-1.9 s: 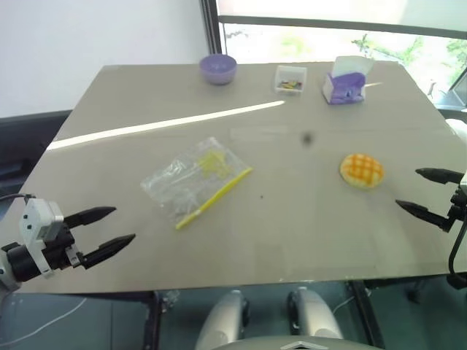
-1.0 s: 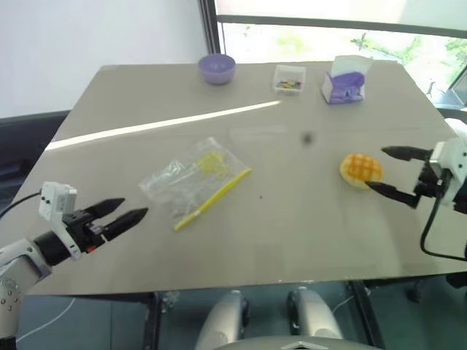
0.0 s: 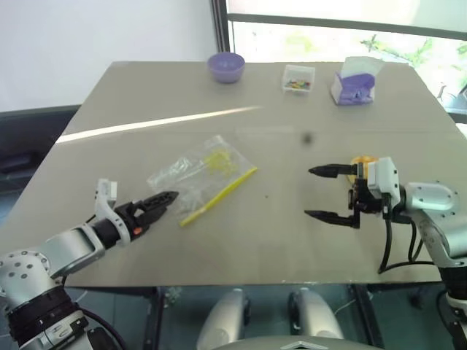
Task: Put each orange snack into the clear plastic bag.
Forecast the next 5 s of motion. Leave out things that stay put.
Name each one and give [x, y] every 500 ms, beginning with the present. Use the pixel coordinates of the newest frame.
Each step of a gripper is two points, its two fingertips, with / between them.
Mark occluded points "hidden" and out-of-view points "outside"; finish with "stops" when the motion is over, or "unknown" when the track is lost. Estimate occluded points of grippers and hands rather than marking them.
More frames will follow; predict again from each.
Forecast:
clear plastic zip bag: [201, 178] [208, 167] [214, 157] [216, 147] [214, 145] [217, 145] [234, 149] [241, 147] [238, 143] [245, 144] [251, 151]
round orange waffle-patterned bun: [367, 173] [365, 172] [364, 171] [363, 170] [362, 170] [360, 169] stops
left gripper: [167, 208]/[179, 192] [179, 190]/[186, 180] [190, 171]/[194, 167] [197, 155]/[199, 153] [198, 151]/[199, 149] [197, 152]/[199, 150] [200, 169]/[202, 166] [215, 165]/[226, 174] [233, 155]/[246, 171] [230, 149]/[235, 154] [222, 154]/[225, 157]
right gripper: [308, 171]/[304, 211] [303, 163]/[296, 201] [298, 155]/[289, 190] [282, 143]/[272, 170] [261, 143]/[258, 154] [258, 136]/[259, 141] [269, 132]/[270, 137] [274, 126]/[274, 131] [271, 120]/[271, 125] [277, 119]/[278, 124] [285, 139]/[283, 144]

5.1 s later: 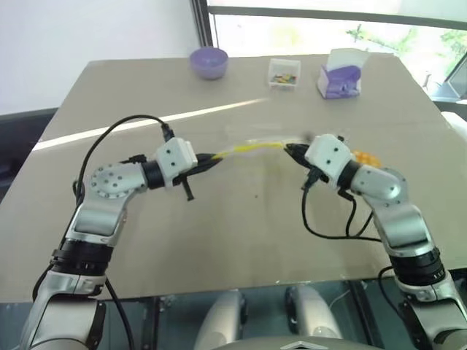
clear plastic zip bag: [252, 152] [250, 152] [255, 152] [257, 152] [256, 152] [255, 151] [255, 149] [250, 143] [251, 141] [251, 142] [253, 147]
left gripper: [220, 155]/[223, 158] [221, 157]/[224, 160] [221, 159]/[224, 163] [216, 157]/[219, 160] [216, 155]/[219, 158] [218, 155]/[220, 157] [220, 156]/[222, 160] [223, 158]/[225, 162] [225, 160]/[228, 163] [228, 166]/[230, 170] [229, 169]/[232, 173]
right gripper: [286, 144]/[284, 149] [268, 152]/[266, 157] [285, 145]/[281, 151] [300, 144]/[293, 157] [272, 144]/[270, 150] [257, 147]/[255, 151] [256, 145]/[255, 149] [263, 138]/[260, 141] [256, 141]/[255, 144] [258, 139]/[256, 142] [263, 145]/[261, 148]

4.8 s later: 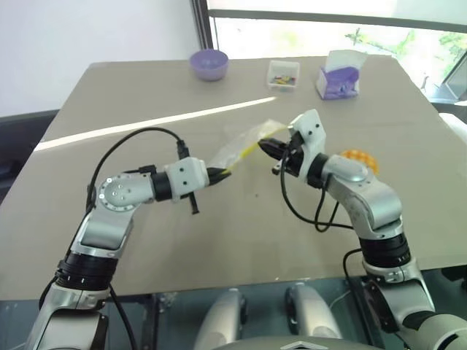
clear plastic zip bag: [252, 145] [255, 150] [254, 149] [256, 161] [260, 167] [262, 162] [261, 159] [261, 158] [262, 158] [263, 159] [264, 161]
left gripper: [229, 170]/[231, 174] [230, 168]/[232, 171] [232, 174]/[234, 177] [231, 184]/[233, 188] [229, 188]/[231, 192] [228, 181]/[230, 185] [230, 176]/[233, 180] stops
right gripper: [260, 140]/[258, 143] [268, 152]/[266, 155] [262, 153]/[260, 156] [258, 154]/[256, 157] [262, 161]/[260, 164] [270, 172]/[269, 175] [266, 172]/[264, 175] stops

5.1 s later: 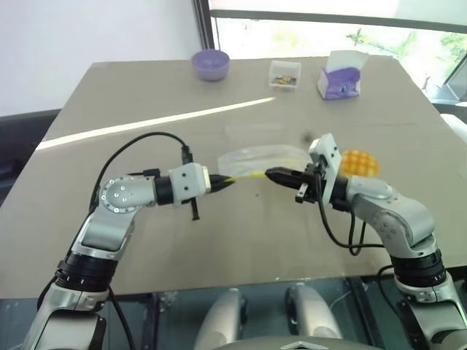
right gripper: [266, 170]/[265, 173] [266, 175]/[265, 178] [267, 175]/[265, 178] [267, 172]/[266, 175] [266, 173]/[265, 176] [269, 175]/[267, 178] [272, 173]/[269, 179] [280, 158]/[270, 177] [279, 153]/[270, 174] stops

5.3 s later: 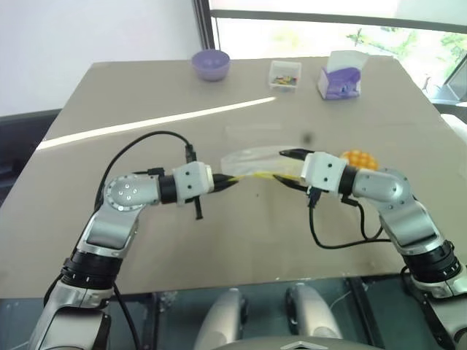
clear plastic zip bag: [264, 162] [252, 158] [246, 155] [251, 152] [257, 150] [262, 149] [263, 150] [257, 157] [252, 161] [254, 158] [260, 155]
left gripper: [236, 176]/[239, 181] [238, 179]/[240, 184] [239, 181]/[241, 185] [238, 179]/[240, 183] [238, 174]/[240, 178] [239, 167]/[242, 171] [240, 166]/[243, 169] [242, 175]/[244, 178] [243, 180]/[244, 184] [243, 172]/[245, 176] [247, 166]/[250, 170]
right gripper: [279, 152]/[272, 175] [280, 147]/[272, 167] [276, 141]/[267, 161] [285, 144]/[281, 154] [293, 149]/[291, 152] [292, 152]/[290, 155] [288, 154]/[285, 160] [280, 150]/[272, 170] [274, 146]/[262, 177] [275, 142]/[265, 172] [286, 147]/[274, 174]

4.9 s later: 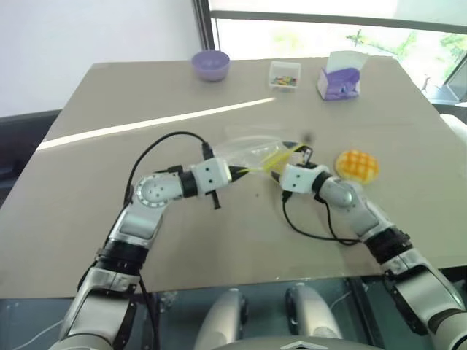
clear plastic zip bag: [258, 155] [262, 150] [264, 144] [266, 142] [267, 150] [269, 160] [264, 162] [265, 162] [266, 160] [270, 154] [269, 152]
round orange waffle-patterned bun: [357, 167] [351, 162] [345, 155] [335, 150] [313, 153] [301, 158] [287, 156] [281, 158] [275, 159] [273, 159] [272, 156]
left gripper: [247, 168]/[249, 171] [247, 161]/[249, 165] [246, 155]/[249, 158] [247, 152]/[250, 156] [254, 165]/[257, 170] [265, 179]/[267, 183] [270, 183]/[272, 188] [263, 184]/[265, 188] [259, 170]/[262, 175] [248, 151]/[251, 156] [244, 147]/[248, 151]
right gripper: [282, 143]/[271, 171] [304, 148]/[293, 169] [325, 150]/[318, 162] [339, 151]/[334, 158] [318, 154]/[313, 162] [306, 158]/[301, 167] [293, 158]/[289, 166] [289, 161]/[285, 168] [293, 152]/[287, 161] [312, 146]/[304, 160] [320, 157]/[310, 174]

